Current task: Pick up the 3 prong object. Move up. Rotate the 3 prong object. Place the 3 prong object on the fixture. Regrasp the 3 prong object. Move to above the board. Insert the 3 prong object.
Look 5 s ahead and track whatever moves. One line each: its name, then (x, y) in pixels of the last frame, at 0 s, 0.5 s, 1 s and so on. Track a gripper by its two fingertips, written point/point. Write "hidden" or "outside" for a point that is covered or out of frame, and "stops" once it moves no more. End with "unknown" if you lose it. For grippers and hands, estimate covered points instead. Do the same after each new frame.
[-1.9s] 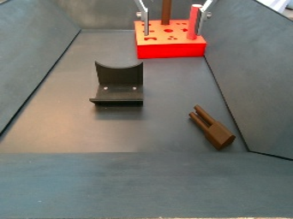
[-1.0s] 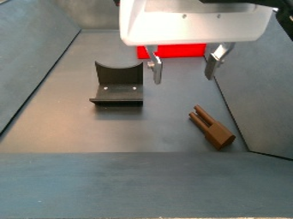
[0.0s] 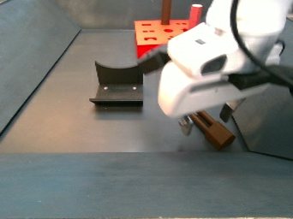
brown 3 prong object: (213, 128) (213, 128) (212, 130) (212, 126) (216, 119) (210, 102) (192, 70) (190, 64) (192, 65) stops
gripper: (187, 130)/(221, 119) (197, 144)/(226, 130) (207, 142)/(220, 135) (207, 140)/(219, 133) (209, 134)/(222, 127) (206, 115)/(220, 110) (183, 77)/(197, 73) (181, 73)/(197, 72) (180, 72)/(198, 73) (181, 70)/(198, 75) (182, 69)/(197, 76)

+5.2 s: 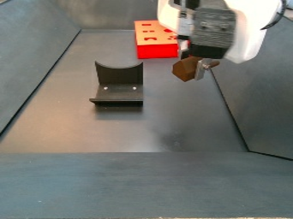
brown 3 prong object: (194, 66) (196, 67) (198, 68) (199, 70) (198, 70) (198, 70) (195, 72) (193, 76) (190, 89) (186, 103) (184, 107)
gripper: (183, 69)/(196, 77) (185, 68)/(193, 77) (188, 68)/(190, 77) (191, 68)/(187, 77) (194, 69)/(184, 76) (196, 71)/(182, 74) (197, 72)/(181, 73) (198, 74)/(181, 74) (194, 92)/(178, 92) (191, 104)/(176, 104) (200, 98)/(167, 98)

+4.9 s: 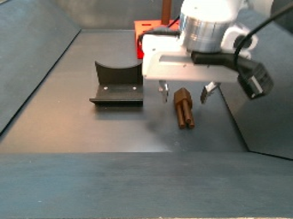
gripper: (200, 101)/(167, 101) (204, 86)/(168, 85) (208, 70)/(172, 71) (203, 70)/(175, 79) (198, 68)/(180, 83) (192, 66)/(186, 85) (186, 65)/(194, 86) (180, 65)/(200, 86) (175, 67)/(205, 84) (172, 69)/(208, 81) (170, 72)/(209, 78)

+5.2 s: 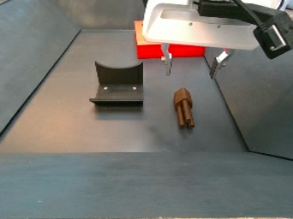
brown 3 prong object: (184, 107) (184, 107) (184, 107) (185, 107) (187, 103) (190, 88) (195, 68) (199, 48) (195, 30) (177, 15) (162, 10)
gripper: (170, 73)/(209, 77) (170, 81)/(207, 83) (169, 95)/(203, 97) (167, 105)/(200, 106) (176, 104)/(191, 105) (179, 90)/(194, 91) (180, 75)/(197, 77) (184, 55)/(202, 57) (182, 32)/(202, 33) (164, 18)/(182, 20) (150, 13)/(168, 15)

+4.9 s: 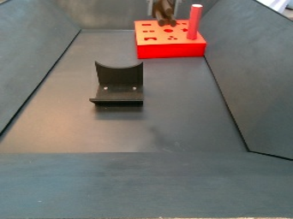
brown 3 prong object: (164, 10) (153, 10) (136, 16) (120, 26) (120, 45) (119, 64) (119, 77) stops
gripper: (152, 14)/(170, 15) (142, 12)/(160, 14) (125, 22)/(143, 23) (109, 21)/(126, 21) (109, 25)/(126, 25) (111, 56)/(126, 55) (111, 73)/(125, 73) (102, 73)/(134, 72) (97, 54)/(132, 54) (94, 29)/(132, 28) (97, 6)/(134, 4)

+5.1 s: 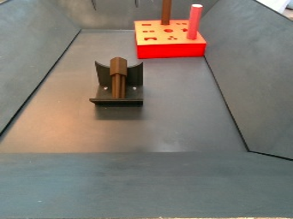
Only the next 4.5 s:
gripper: (96, 6)/(134, 4) (96, 8)/(134, 5) (96, 10)/(135, 7) (96, 8)/(137, 6) (97, 7)/(138, 5) (97, 6)/(139, 3) (99, 17)/(140, 14) (102, 44)/(139, 42) (104, 64)/(138, 62) (104, 74)/(137, 73)

